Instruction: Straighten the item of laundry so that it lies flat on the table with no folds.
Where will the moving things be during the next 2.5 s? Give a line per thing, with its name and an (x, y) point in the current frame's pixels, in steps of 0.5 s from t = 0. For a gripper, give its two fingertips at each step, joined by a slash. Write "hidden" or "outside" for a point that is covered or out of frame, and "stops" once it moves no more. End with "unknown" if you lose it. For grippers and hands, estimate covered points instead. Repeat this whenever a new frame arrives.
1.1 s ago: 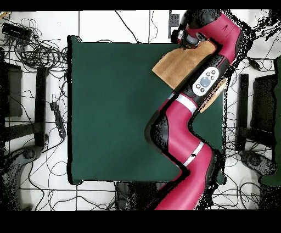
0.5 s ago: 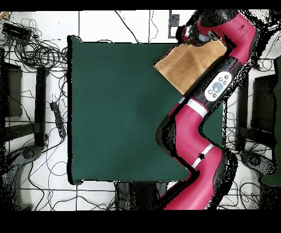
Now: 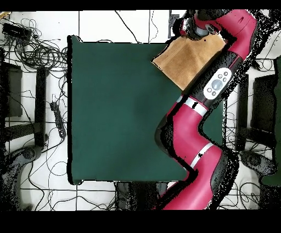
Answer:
tan cloth: (194, 65) (192, 64) (192, 65) (190, 65) (186, 63) (187, 60)
gripper: (183, 35)/(183, 35) (180, 34)/(180, 34) (178, 36)/(178, 36) (175, 36)/(175, 36) (176, 35)/(176, 35) (180, 33)/(180, 33)

